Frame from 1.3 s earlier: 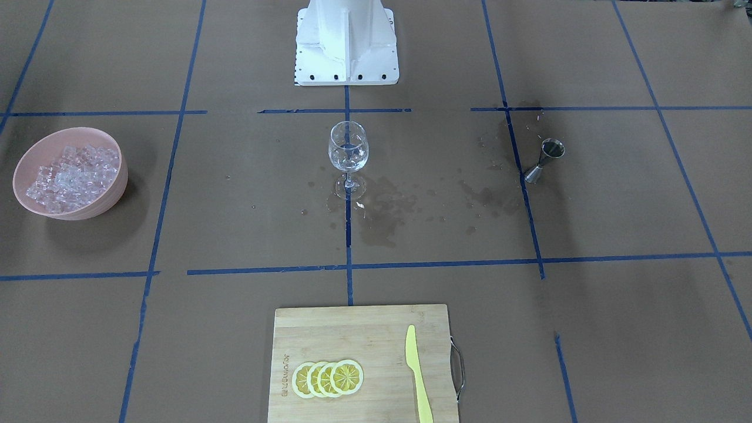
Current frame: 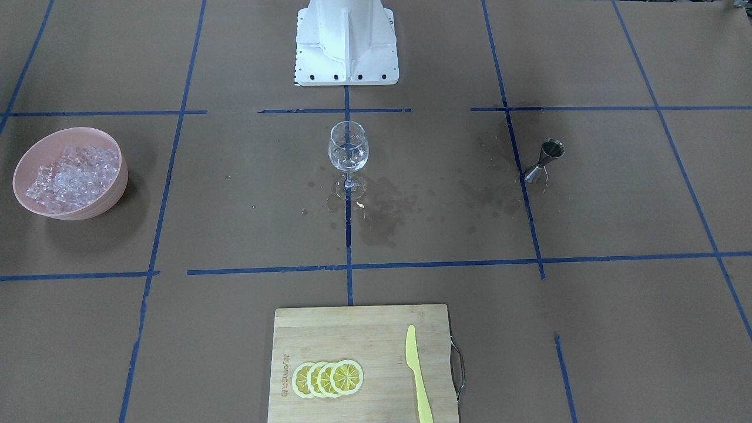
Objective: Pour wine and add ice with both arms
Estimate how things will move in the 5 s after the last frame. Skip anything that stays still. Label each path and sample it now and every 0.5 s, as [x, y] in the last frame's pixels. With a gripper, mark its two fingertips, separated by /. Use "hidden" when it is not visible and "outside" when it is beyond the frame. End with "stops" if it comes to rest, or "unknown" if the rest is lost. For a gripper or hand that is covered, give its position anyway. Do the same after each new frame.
robot's left gripper: outside outside/[719, 86] [696, 89]/[650, 81] [653, 85]/[614, 77] [606, 81]/[570, 78] [577, 86]/[543, 89] [566, 92]/[530, 95] [566, 110]/[530, 114] [556, 125]/[521, 129] [556, 132]/[521, 136] [553, 138]/[517, 142]

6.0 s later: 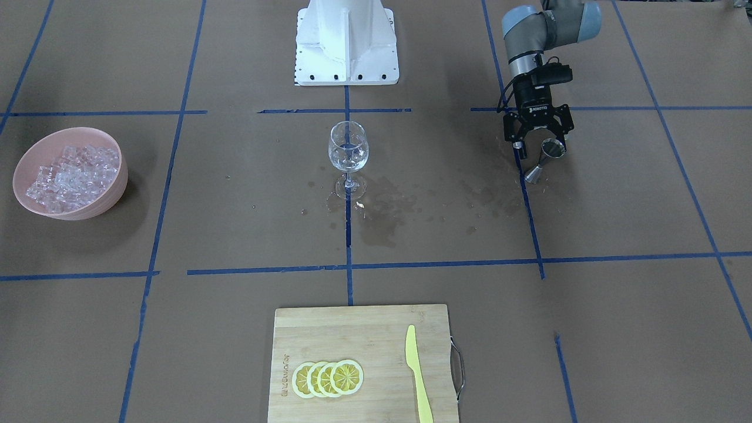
robot's left gripper: [562, 153]/[526, 159] [560, 158]/[524, 164] [558, 164]/[522, 170] [558, 168]/[523, 175] [561, 169]/[528, 175] [561, 170]/[530, 176] [560, 171]/[532, 177] [560, 173]/[533, 178] [558, 175]/[536, 179] [556, 175]/[537, 179] [551, 177]/[542, 179]

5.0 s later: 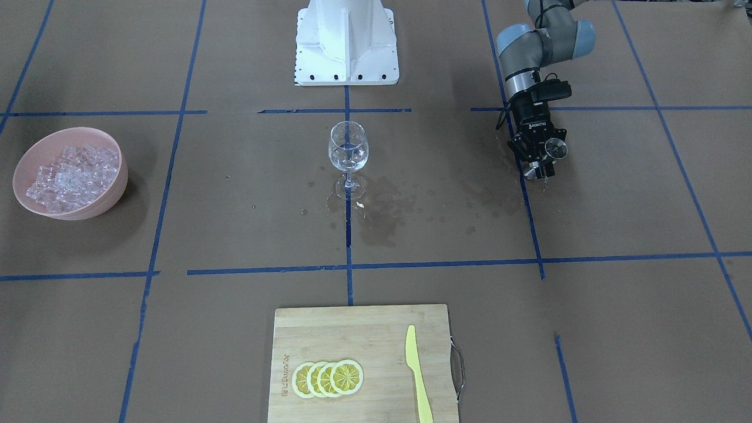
steel jigger: [545, 160] [544, 152] [543, 145] [541, 139] [537, 134] [534, 129] [518, 124] [494, 119] [468, 114] [441, 108] [418, 103]
robot's left gripper: [550, 177]/[543, 179] [551, 174]/[543, 175] [551, 164]/[543, 166] [545, 159]/[536, 160] [545, 152]/[535, 152] [539, 151]/[529, 151] [519, 149]/[508, 149] [495, 145]/[484, 144] [464, 137]/[452, 136] [445, 137]/[433, 136] [417, 128]/[406, 126]
robot's right gripper: outside outside outside outside outside [16, 161]/outside [44, 152]/outside [56, 154]/[9, 156] [65, 155]/[18, 157] [71, 158]/[23, 159] [71, 160]/[23, 161]

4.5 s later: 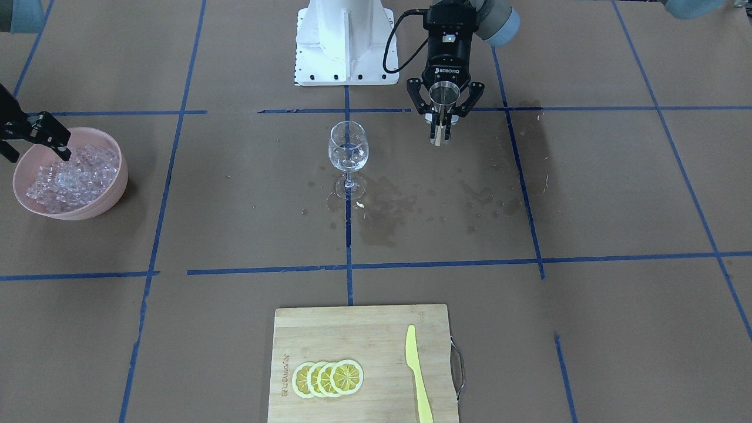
steel jigger: [442, 108] [418, 103] [396, 98] [391, 105] [386, 113] [384, 119] [387, 123] [388, 122] stops
robot's left gripper: [445, 137]/[434, 137] [418, 128]/[407, 127] [398, 125]/[388, 124] [389, 130]/[379, 130] [390, 138]/[380, 139] [394, 143]/[385, 145] [395, 144]/[388, 146] [398, 144]/[391, 147] [398, 142]/[392, 145] [396, 139]/[392, 142] [394, 136]/[392, 140]

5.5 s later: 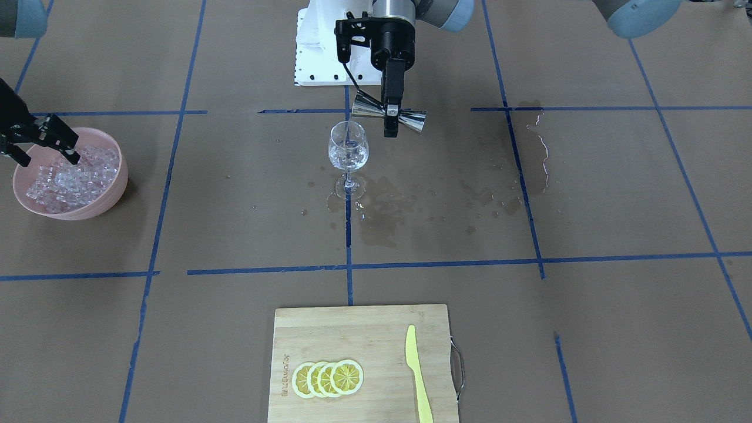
steel jigger: [388, 114] [388, 110] [388, 106] [394, 106] [406, 110] [419, 115] [435, 119] [457, 122] [470, 126] [475, 128] [478, 129]
robot's left gripper: [392, 132]/[391, 136] [392, 128]/[391, 133] [393, 125]/[389, 130] [397, 124]/[389, 128] [403, 128]/[394, 130] [421, 138]/[411, 140] [447, 147]/[435, 148] [467, 150]/[455, 151] [477, 153]/[465, 154] [481, 155]/[470, 155] [484, 155]/[472, 156]
robot's right gripper: [79, 161]/[34, 164] [79, 161]/[34, 164] [80, 161]/[34, 164] [79, 163]/[34, 165] [77, 171]/[31, 174] [84, 174]/[39, 177] [85, 176]/[44, 179] [82, 179]/[50, 181] [81, 180]/[53, 182] [81, 181]/[56, 182] [76, 181]/[65, 182]

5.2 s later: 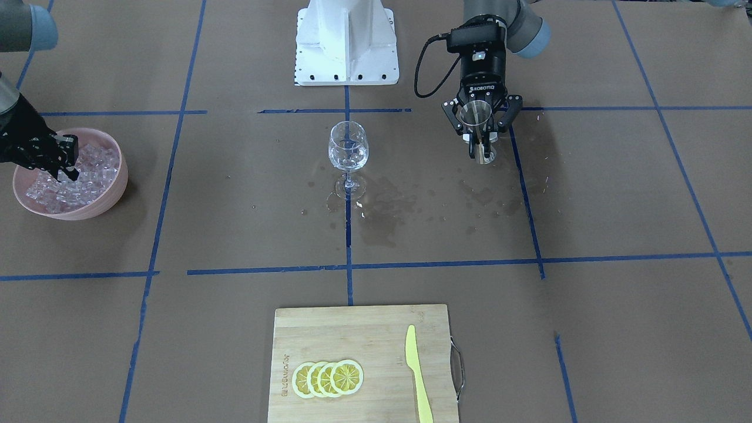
steel jigger: [479, 129] [485, 132] [515, 133] [545, 137] [557, 152] [557, 156] [554, 157] [546, 156] stops
clear ice cube: [63, 176] [53, 168] [46, 164] [42, 159] [54, 149] [72, 136] [93, 124] [120, 118] [124, 117] [129, 116] [133, 115]
robot's left gripper: [486, 156]/[474, 157] [490, 159]/[478, 159] [517, 161]/[505, 160] [549, 162]/[538, 162] [558, 177]/[548, 177] [563, 182]/[553, 182] [554, 180]/[545, 180] [547, 177]/[538, 177] [549, 175]/[540, 175] stops
robot's right gripper: [79, 178]/[68, 179] [72, 169]/[61, 170] [55, 166]/[44, 167] [56, 159]/[45, 161] [68, 149]/[58, 151] [79, 140]/[69, 143] [112, 123]/[102, 126] [137, 116]/[126, 120] [146, 115]/[136, 118] stops

